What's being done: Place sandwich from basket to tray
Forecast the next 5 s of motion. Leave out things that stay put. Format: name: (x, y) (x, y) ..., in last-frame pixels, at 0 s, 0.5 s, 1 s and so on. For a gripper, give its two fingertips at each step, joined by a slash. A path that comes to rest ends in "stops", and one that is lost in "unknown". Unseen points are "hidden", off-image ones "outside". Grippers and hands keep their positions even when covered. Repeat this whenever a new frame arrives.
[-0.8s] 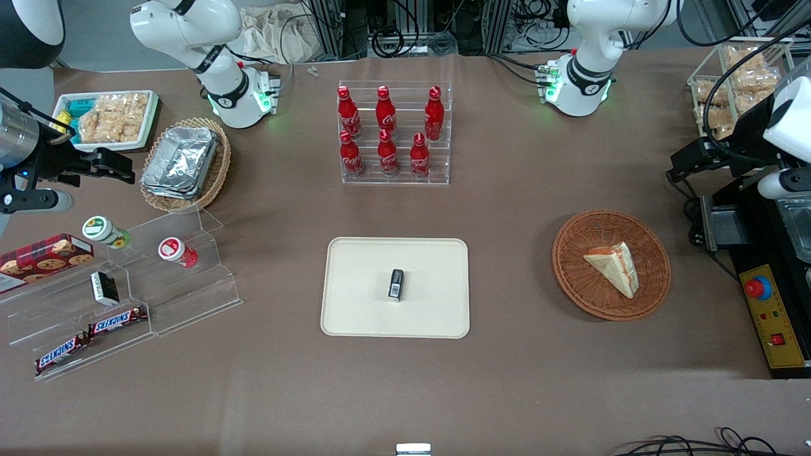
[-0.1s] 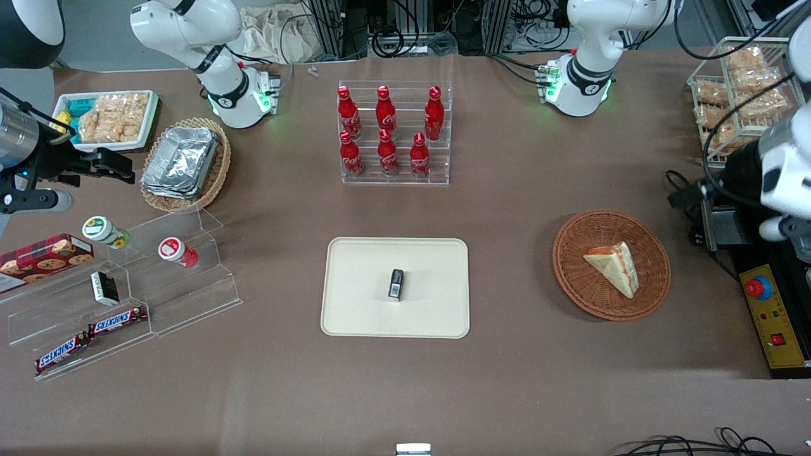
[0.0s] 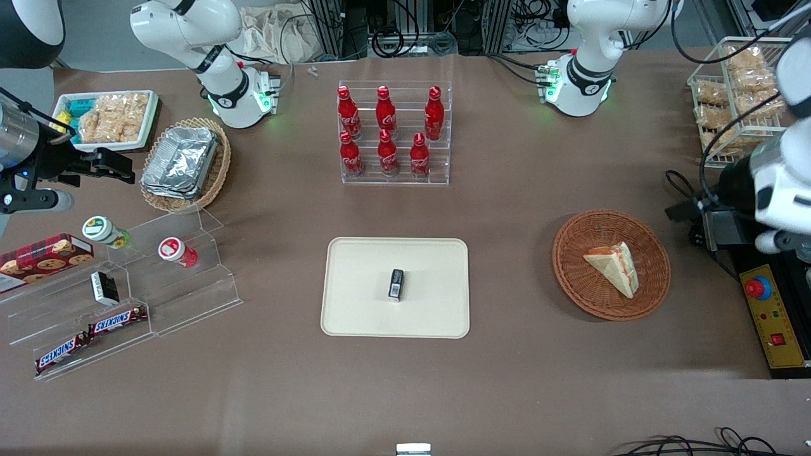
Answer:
triangular sandwich: (615, 267) (615, 267) (615, 248) (615, 229) (615, 210) (489, 241) hidden hidden hidden hidden hidden
right gripper: (667, 209)/(668, 219) (618, 260)/(626, 269) (613, 236)/(620, 246) (608, 212)/(613, 223) (603, 187)/(607, 200) (469, 216)/(475, 231) (440, 264)/(446, 277) (435, 272)/(443, 285) (431, 273)/(440, 286) (428, 275)/(438, 287) (468, 251)/(475, 264)

